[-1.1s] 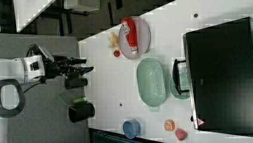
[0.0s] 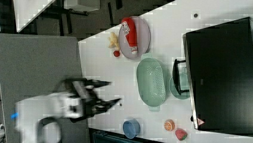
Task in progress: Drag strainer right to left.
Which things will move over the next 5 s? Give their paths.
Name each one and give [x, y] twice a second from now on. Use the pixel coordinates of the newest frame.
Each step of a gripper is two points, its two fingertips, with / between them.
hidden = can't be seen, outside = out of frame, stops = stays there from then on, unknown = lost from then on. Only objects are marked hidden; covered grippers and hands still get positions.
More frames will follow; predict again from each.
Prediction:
green oval strainer: [151, 82] [151, 82] [151, 82] [150, 82] [146, 83] [138, 85] [131, 85] [126, 85] [121, 85] [116, 86] [109, 88]
black robot gripper: [111, 83]/[121, 99] [135, 79]/[141, 95] [144, 78]/[147, 94] [147, 77]/[149, 93] [144, 78]/[146, 93] [137, 79]/[139, 94] [131, 79]/[133, 93] [126, 80]/[127, 93] [120, 79]/[121, 93] [114, 79]/[115, 93] [108, 82]/[110, 95]

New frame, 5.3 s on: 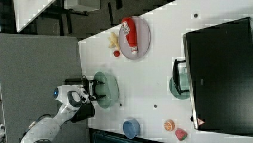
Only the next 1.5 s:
black robot gripper: [105, 83]/[106, 96] [104, 85]/[105, 98] [101, 85]/[101, 100] [68, 68]/[74, 88]

